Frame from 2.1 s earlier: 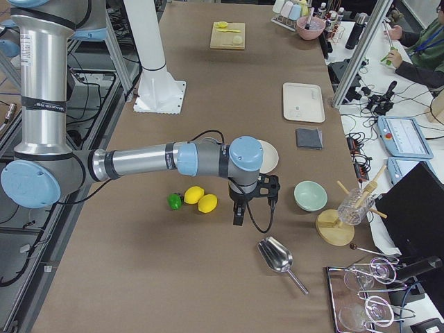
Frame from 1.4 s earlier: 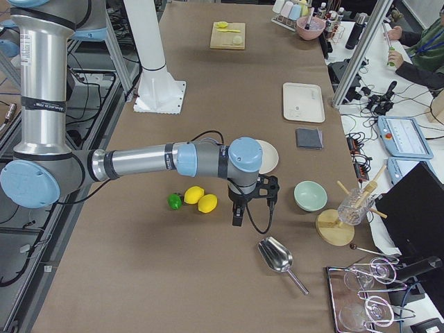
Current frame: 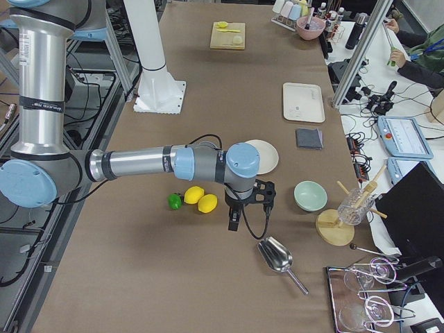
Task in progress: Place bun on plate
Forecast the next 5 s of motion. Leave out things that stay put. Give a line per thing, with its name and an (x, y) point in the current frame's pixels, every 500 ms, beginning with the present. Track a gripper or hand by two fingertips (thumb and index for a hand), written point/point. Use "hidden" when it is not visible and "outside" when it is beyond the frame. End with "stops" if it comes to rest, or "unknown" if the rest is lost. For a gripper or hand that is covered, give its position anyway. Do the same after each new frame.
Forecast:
green-handled reacher tool: (389, 44) (389, 44) (388, 44) (388, 44) (388, 45) (387, 48) (388, 50) stops
hand on the right: (392, 50)/(389, 56) (392, 51)/(388, 57) (391, 51)/(387, 57) (391, 52)/(388, 58) (391, 53)/(388, 59) (391, 54)/(388, 60) (393, 57)/(389, 63) (395, 60)/(391, 65) (395, 58)/(392, 64) stops
robot's right gripper: (236, 202)/(233, 226) (236, 202)/(233, 226) (236, 201)/(233, 226) (236, 201)/(233, 225) (236, 201)/(233, 225) (236, 201)/(233, 225) (239, 199)/(237, 223) (242, 190)/(243, 214) (246, 180)/(249, 203) (251, 173)/(253, 195) (259, 166)/(261, 185)

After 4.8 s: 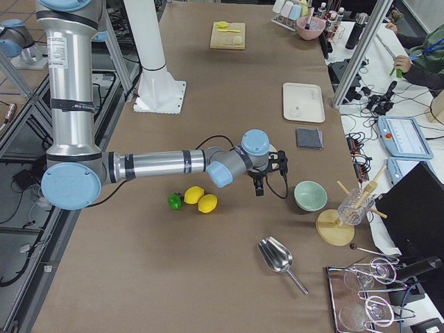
round cream plate: (258, 157) (258, 157) (256, 157) (255, 157) (253, 157) (256, 136) (259, 113) (259, 99) (253, 98) (248, 97) (244, 96)
robot's right gripper: (256, 171)/(259, 191) (258, 163)/(260, 181) (251, 165)/(252, 182) (246, 167)/(247, 184) (247, 172)/(247, 176) (251, 165)/(251, 166) (256, 134)/(256, 135) (252, 106)/(252, 106) (241, 101)/(241, 101) (240, 103)/(239, 103) (241, 101)/(240, 108)

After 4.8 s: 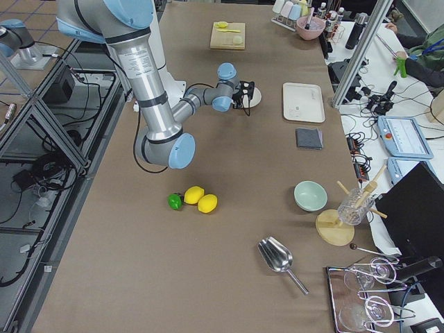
robot's left gripper: outside (254, 2)/(253, 5) (247, 18)/(246, 21) (243, 24)/(242, 29) (239, 32)/(238, 38) (238, 35)/(237, 40) (238, 36)/(236, 41) (237, 37)/(236, 40) (236, 37)/(236, 40) (236, 37)/(235, 39) (243, 38)/(243, 41)
robot's right gripper: (241, 103)/(240, 105) (243, 95)/(241, 107) (245, 95)/(243, 110) (244, 99)/(242, 115) (244, 99)/(242, 114) stops

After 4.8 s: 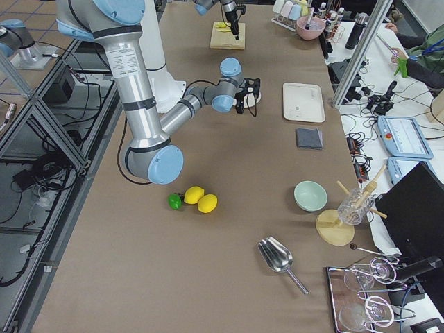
small pale bun: (237, 38) hidden hidden hidden hidden hidden hidden hidden hidden hidden (241, 96)
hand on the left: (386, 27)/(385, 24) (386, 27)/(385, 24) (386, 27)/(385, 24) (386, 27)/(385, 24) (381, 27)/(379, 24) stops
robot's left gripper: (239, 37)/(238, 39) (249, 41)/(248, 44) (242, 63)/(242, 65) (234, 81)/(235, 84) (236, 89)/(237, 92) (238, 91)/(239, 95) (241, 89)/(241, 95) (253, 72)/(252, 81) (265, 41)/(264, 50) (266, 12)/(264, 20) outside
robot's right gripper: (244, 95)/(242, 111) (244, 96)/(242, 112) (245, 98)/(243, 114) (248, 105)/(245, 122) (246, 122)/(245, 139) (246, 123)/(244, 140) (247, 122)/(245, 138) (248, 122)/(246, 139) (249, 131)/(246, 149) (245, 159)/(242, 178) (234, 194)/(234, 217)

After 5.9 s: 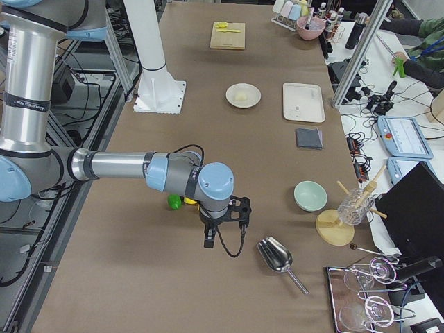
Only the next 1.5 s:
robot's right gripper: (212, 215)/(209, 241) (213, 214)/(210, 239) (221, 209)/(218, 234) (223, 207)/(220, 233)

